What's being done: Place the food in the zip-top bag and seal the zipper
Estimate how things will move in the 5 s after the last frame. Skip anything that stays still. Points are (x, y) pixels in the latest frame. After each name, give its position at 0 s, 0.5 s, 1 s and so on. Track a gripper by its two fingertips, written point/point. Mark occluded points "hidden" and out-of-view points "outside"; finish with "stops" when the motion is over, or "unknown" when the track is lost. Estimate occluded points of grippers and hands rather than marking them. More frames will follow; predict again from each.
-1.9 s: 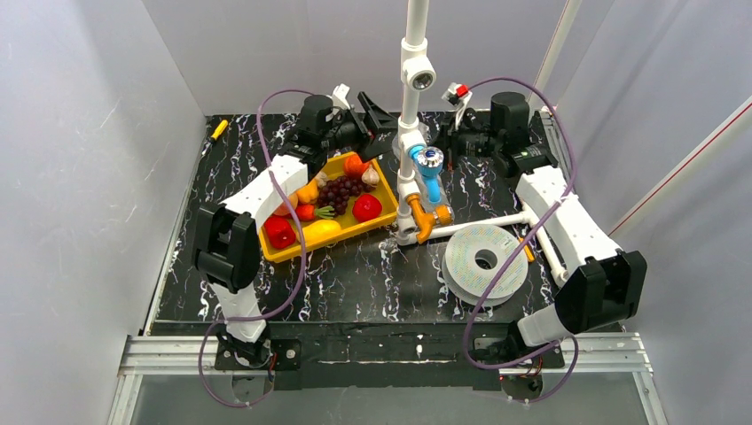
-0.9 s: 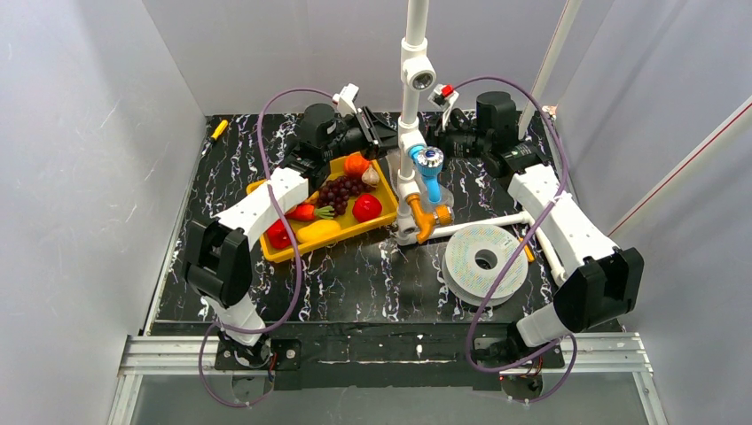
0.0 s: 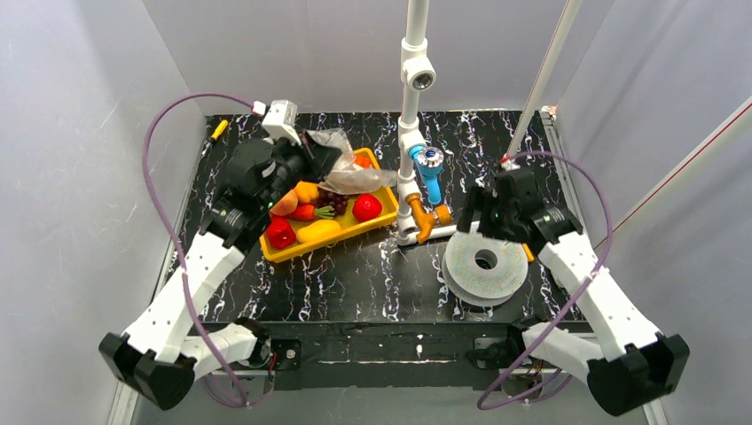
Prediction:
clear polka-dot zip-top bag: (349, 167) (350, 212) (350, 251) (336, 255) (331, 265) (329, 277) (325, 288) (330, 297) (325, 286) (376, 269) (394, 282)
robot's left gripper: (338, 151)/(338, 151) (339, 218)/(339, 218) (344, 242)/(344, 242) (327, 252)/(327, 252) (319, 262)/(319, 262) (319, 267)/(319, 267) (315, 264)/(318, 269) (296, 242)/(317, 280) (283, 235)/(308, 266) (295, 262)/(312, 302) (284, 224)/(311, 252)
robot's right gripper: (458, 225)/(492, 232) (433, 290)/(453, 282) (402, 315)/(417, 290) (320, 253)/(358, 232) (293, 216)/(334, 199) (298, 218)/(333, 200) (315, 209)/(315, 209) (318, 213)/(318, 213) (344, 212)/(344, 212) (350, 200)/(350, 200) (360, 233)/(360, 233)

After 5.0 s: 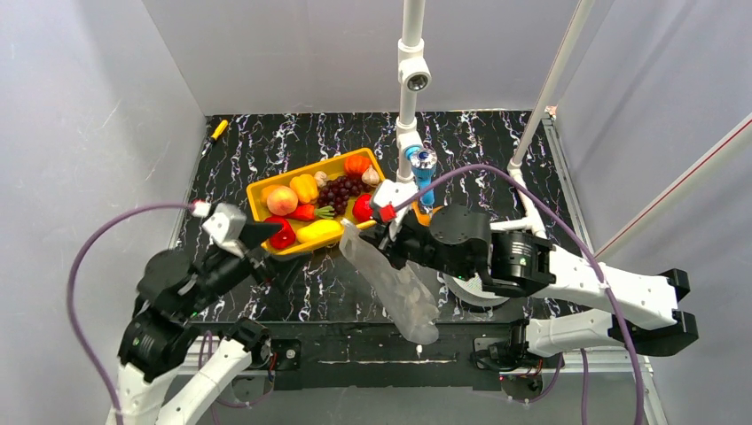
clear polka-dot zip-top bag: (394, 282) (387, 291) (389, 291) (374, 285) (310, 264) (291, 260) (300, 268) (308, 275) (328, 261) (323, 267) (314, 269)
robot's left gripper: (283, 225)/(310, 253) (327, 234)/(337, 270) (330, 250)/(336, 271) (338, 267)/(338, 267) (280, 243)/(280, 243) (278, 252)/(278, 252) (299, 257)/(299, 257) (322, 253)/(322, 253) (320, 255)/(321, 253) (276, 272)/(297, 263) (293, 278)/(318, 268)
robot's right gripper: (360, 233)/(360, 233) (353, 245)/(353, 245) (357, 244)/(357, 244) (349, 246)/(354, 236) (331, 244)/(367, 213) (305, 260)/(343, 233) (298, 298)/(329, 269) (300, 292)/(330, 265) (326, 275)/(329, 273) (325, 268)/(325, 268) (321, 266)/(321, 266)

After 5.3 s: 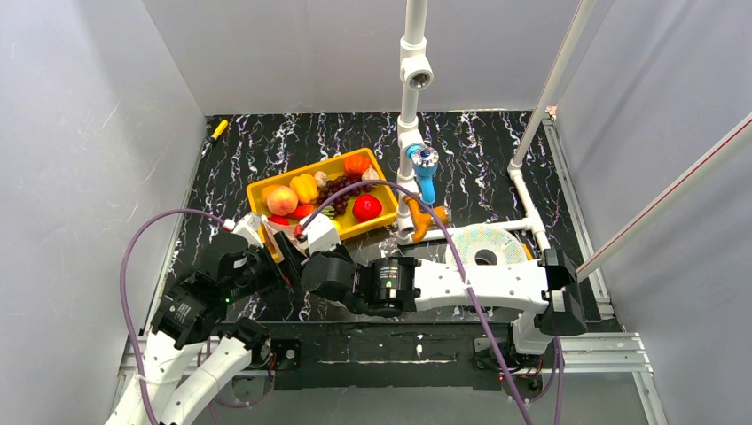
clear polka-dot zip-top bag: (310, 265) (299, 268) (277, 273) (263, 274) (247, 273) (238, 271) (252, 269) (251, 256) (244, 258) (241, 265) (235, 267)
robot's left gripper: (298, 278)/(321, 269) (293, 286)/(296, 286) (248, 293)/(249, 293) (232, 288)/(252, 286) (218, 273)/(235, 272) (200, 257)/(200, 257) (227, 241)/(227, 241) (229, 226)/(229, 226) (219, 230)/(219, 230) (219, 240)/(219, 240) (210, 241)/(210, 241)
robot's right gripper: (321, 262)/(321, 262) (322, 254)/(322, 254) (308, 267)/(308, 267) (280, 275)/(280, 275) (255, 264)/(255, 264) (244, 246)/(246, 245) (272, 258)/(289, 245) (285, 248)/(315, 224) (303, 238)/(328, 215) (303, 241)/(323, 217) (306, 221)/(328, 203)

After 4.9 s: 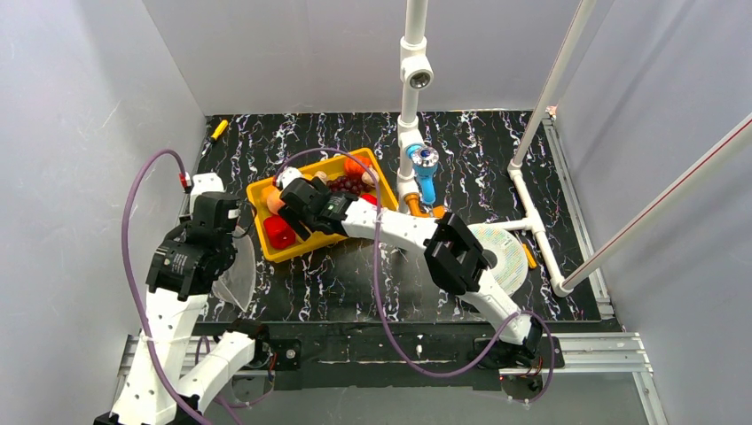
clear polka-dot zip-top bag: (234, 267) (238, 269) (241, 269) (242, 269) (245, 269) (255, 265) (267, 261) (298, 259) (347, 263) (371, 271) (372, 271)
robot's left gripper: (210, 240)/(210, 240) (219, 245)/(219, 245) (222, 244)/(222, 244) (224, 242)/(224, 242) (226, 244)/(226, 244) (238, 240)/(238, 240) (254, 244)/(254, 244) (275, 241)/(275, 241) (315, 244)/(326, 242) (272, 216)/(304, 217) (252, 198)/(287, 193)
robot's right gripper: (305, 224)/(327, 205) (310, 215)/(328, 199) (300, 219)/(319, 200) (302, 218)/(321, 199) (305, 213)/(326, 190) (273, 241)/(304, 215) (273, 245)/(299, 226) (310, 238)/(310, 238) (379, 241)/(379, 241) (382, 251)/(382, 251) (362, 254)/(362, 254)

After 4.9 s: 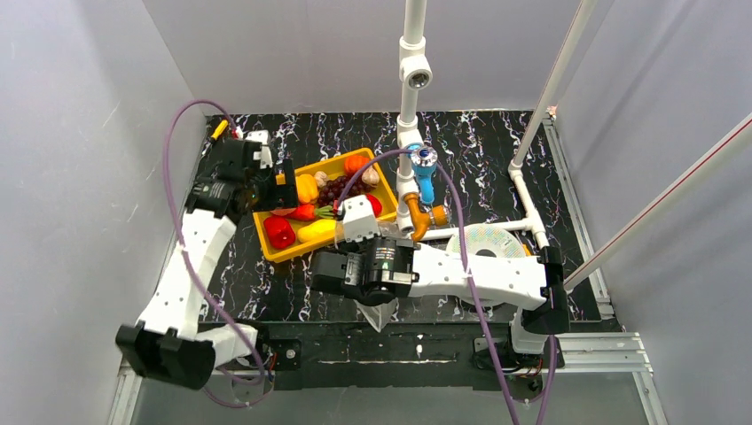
clear polka-dot zip-top bag: (374, 272) (366, 269) (358, 265) (355, 262) (354, 258) (359, 258) (363, 261) (353, 259) (338, 254) (348, 243) (357, 244)
peach: (282, 200) (282, 201) (283, 201) (284, 203) (290, 210) (304, 220) (322, 240) (332, 261) (357, 278) (362, 267) (365, 271)
robot's left gripper: (259, 200)/(294, 198) (261, 194)/(293, 188) (272, 202)/(301, 198) (278, 202)/(300, 200) (276, 200)/(298, 199) (318, 227)/(325, 224) (326, 246)/(337, 246) (317, 255)/(335, 253) (306, 251)/(327, 251) (270, 218)/(303, 218) (250, 204)/(284, 198)
robot's right gripper: (371, 252)/(371, 252) (347, 241)/(347, 241) (347, 243)/(347, 243) (346, 242)/(346, 242) (345, 237)/(345, 237) (341, 235)/(341, 235) (342, 234)/(342, 234) (335, 233)/(335, 233) (336, 229)/(336, 229) (348, 226)/(348, 226) (362, 229)/(362, 229)

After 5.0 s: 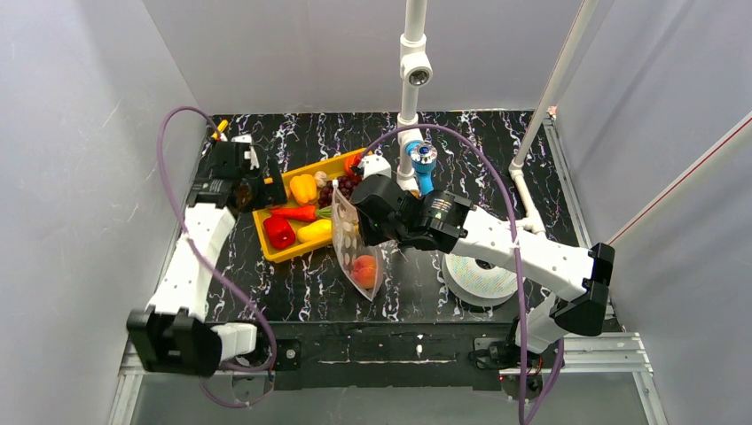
red bell pepper: (280, 231) (280, 231) (280, 231) (285, 226) (295, 217) (308, 216) (331, 239) (332, 249) (335, 250) (346, 253) (353, 255)
robot's left gripper: (249, 204)/(284, 198) (265, 223)/(295, 216) (265, 226)/(292, 218) (274, 235)/(294, 229) (281, 211)/(301, 208) (292, 217)/(306, 220) (327, 254)/(329, 260) (326, 259)/(337, 253) (320, 246)/(338, 237) (312, 232)/(331, 231) (270, 210)/(302, 208)

